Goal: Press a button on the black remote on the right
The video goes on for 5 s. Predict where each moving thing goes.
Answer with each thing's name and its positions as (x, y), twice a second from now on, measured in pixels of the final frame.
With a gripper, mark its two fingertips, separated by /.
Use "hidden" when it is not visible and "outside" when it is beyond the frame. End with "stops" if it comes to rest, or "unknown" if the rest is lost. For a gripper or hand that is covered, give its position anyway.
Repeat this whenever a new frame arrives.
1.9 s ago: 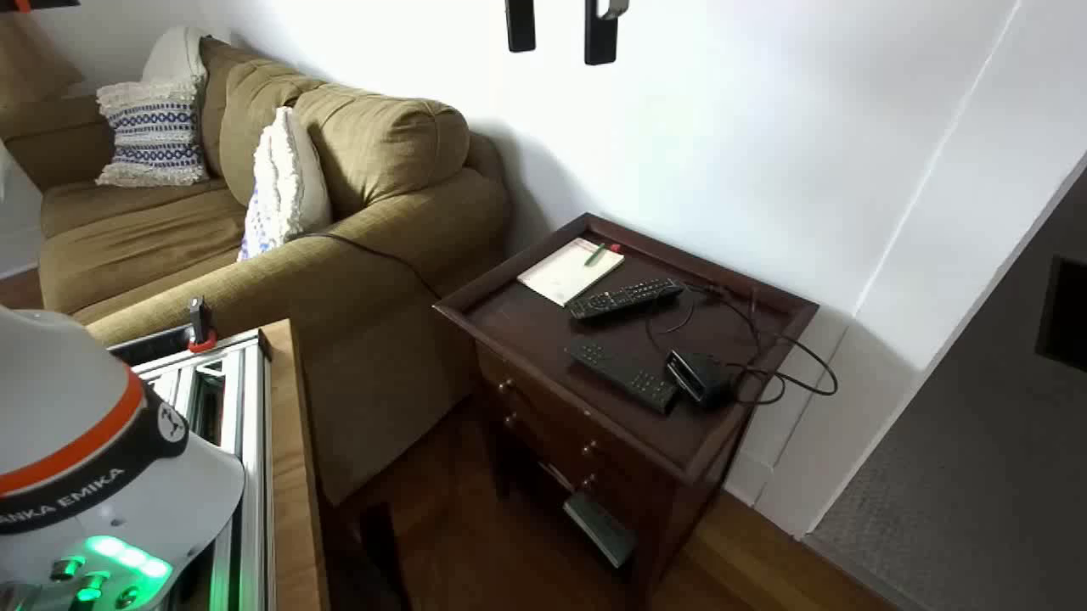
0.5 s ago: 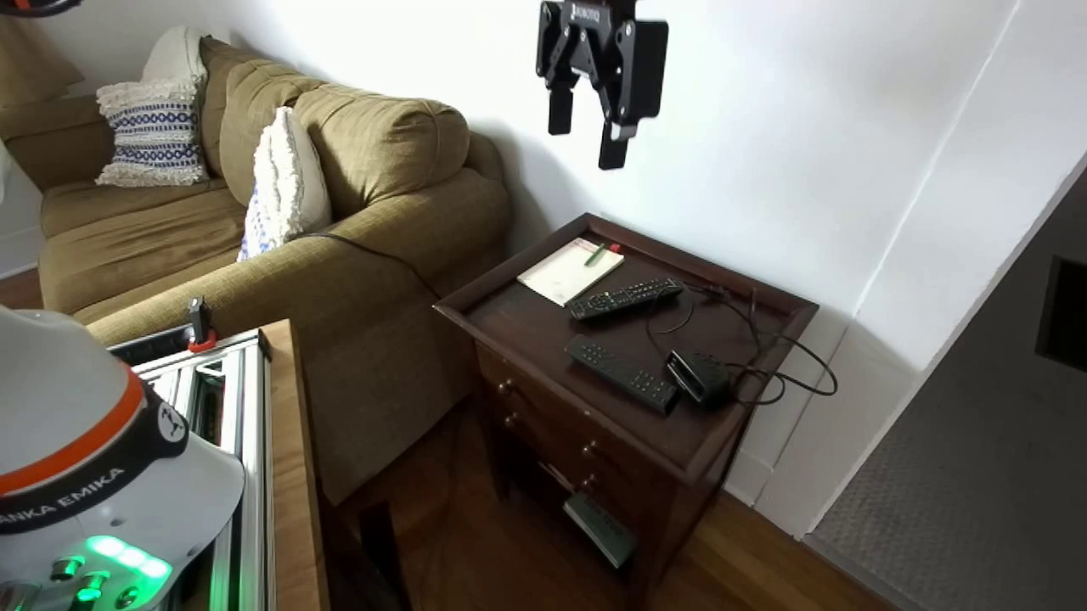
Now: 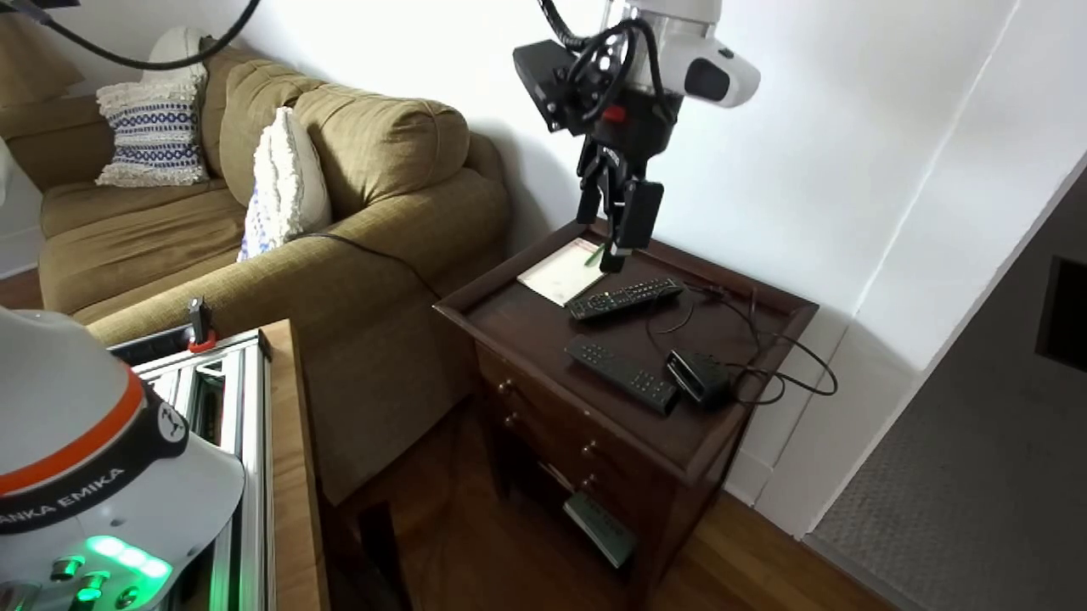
gripper: (611, 270)/(587, 226) (641, 317)/(629, 271) (649, 337)/(639, 293) (640, 332)/(633, 290) (609, 332)/(608, 311) (608, 336)/(608, 335) (609, 346)/(609, 346) stops

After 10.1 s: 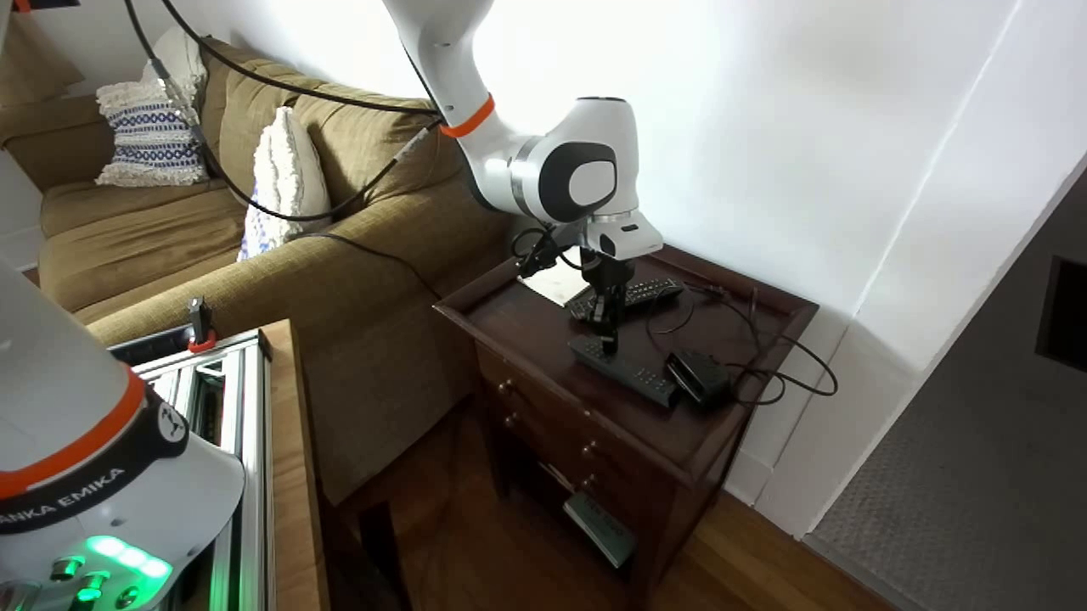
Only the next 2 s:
gripper: (611, 350)/(612, 350) (615, 349)/(615, 348) (615, 334)/(616, 334) (599, 324)/(595, 305) (589, 298)/(563, 267)

